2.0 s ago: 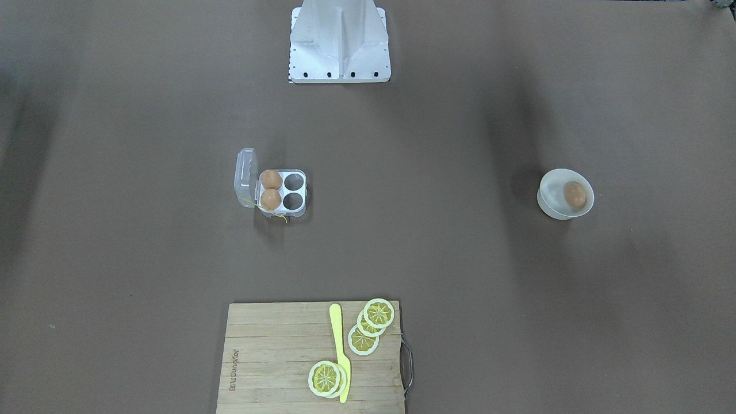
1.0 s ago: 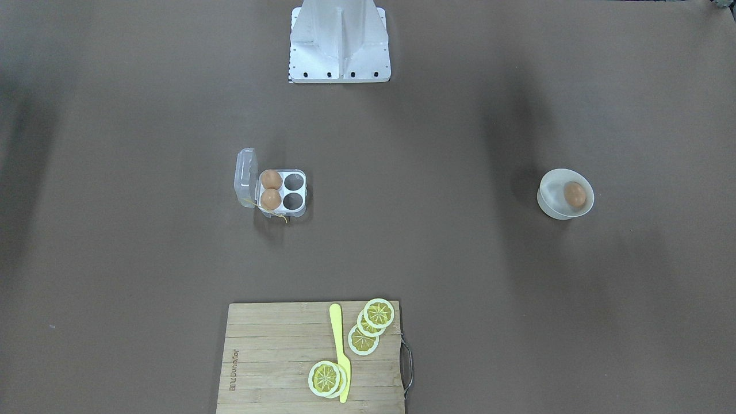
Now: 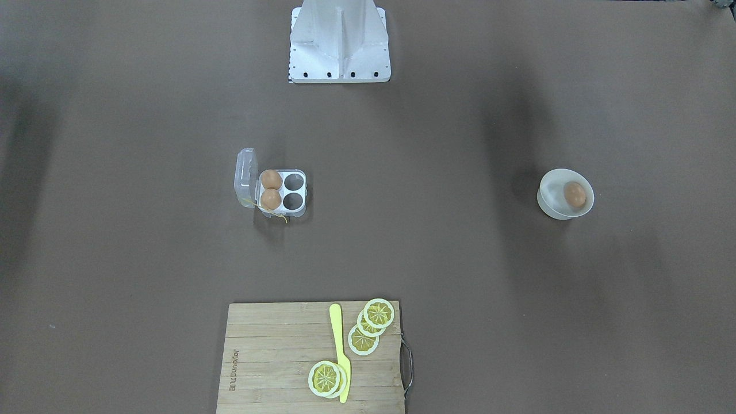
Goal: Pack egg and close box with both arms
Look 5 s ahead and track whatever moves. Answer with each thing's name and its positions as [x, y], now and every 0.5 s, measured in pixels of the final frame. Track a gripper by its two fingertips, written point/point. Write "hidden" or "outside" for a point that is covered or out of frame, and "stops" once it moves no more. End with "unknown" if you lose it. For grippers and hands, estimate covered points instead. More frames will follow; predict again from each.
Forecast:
robot's left gripper: outside outside outside outside [704, 163]/[665, 166] [640, 178]/[601, 185] [596, 190]/[561, 198] [587, 191]/[556, 197] stops

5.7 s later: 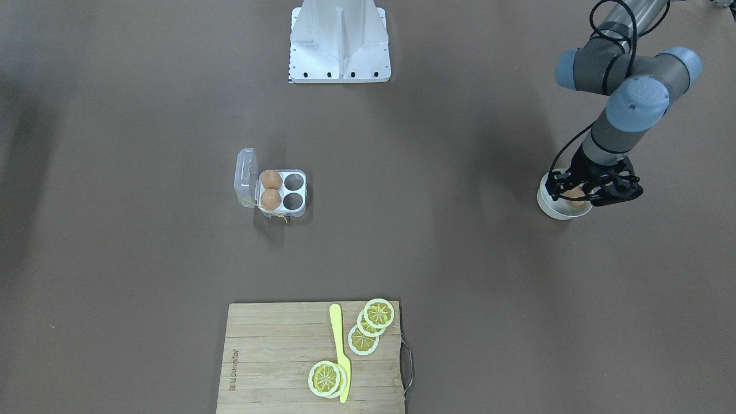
robot's left gripper: [583, 192]/[553, 198] [580, 192]/[551, 197] [578, 193]/[550, 198] [578, 193]/[550, 198] [575, 194]/[548, 198] [573, 198]/[547, 201] stops

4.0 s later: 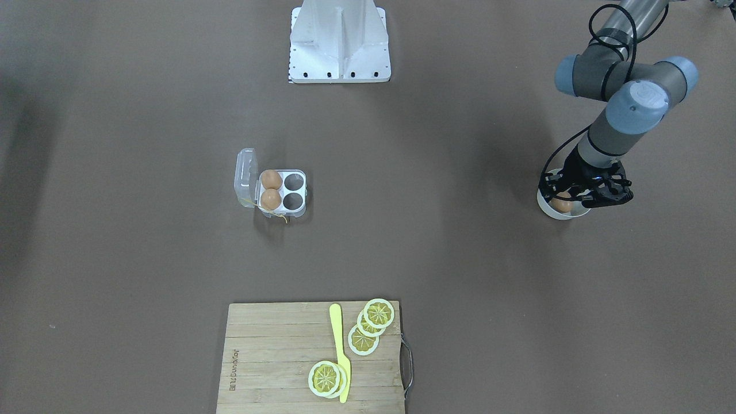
brown egg: [561, 201] [563, 202] [565, 202] [530, 201] [482, 199] [433, 197] [391, 194] [353, 189] [315, 184] [295, 181] [294, 181]
robot's left gripper: [568, 197]/[544, 200] [568, 198]/[547, 201] [568, 199]/[550, 201] [580, 180]/[561, 182] [563, 182]/[544, 182] [467, 204]/[446, 203] [367, 179]/[347, 177] [322, 187]/[302, 183] [303, 186]/[284, 182] [302, 184]/[283, 180] [301, 179]/[278, 174]

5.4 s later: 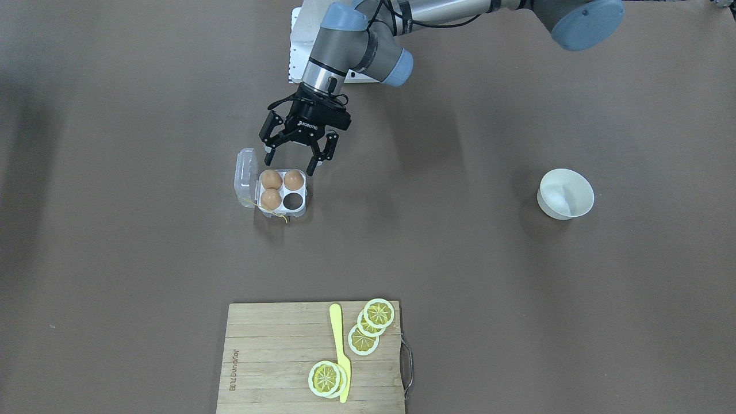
robot's left gripper: [307, 175]/[268, 165] [330, 198]/[288, 191] [405, 219]/[359, 219] [466, 202]/[419, 202] [481, 192]/[434, 193] [481, 191]/[433, 192] [483, 193]/[436, 194] [487, 196]/[439, 196] [501, 199]/[454, 201] [593, 210]/[546, 214] outside/[685, 195]
robot's right gripper: outside outside outside [100, 184]/[77, 188] [176, 182]/[176, 182] [210, 174]/[210, 174] [234, 168]/[234, 168] [282, 172]/[282, 172] [296, 168]/[290, 170] [174, 204]/[134, 207] outside

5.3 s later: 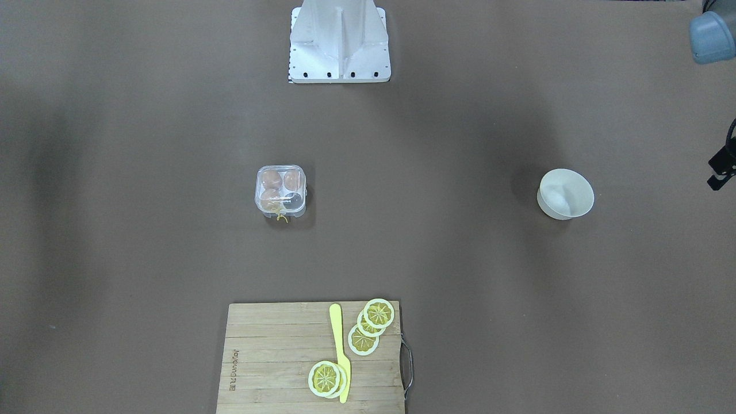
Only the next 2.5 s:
robot's left gripper: outside/[713, 187] outside outside stops

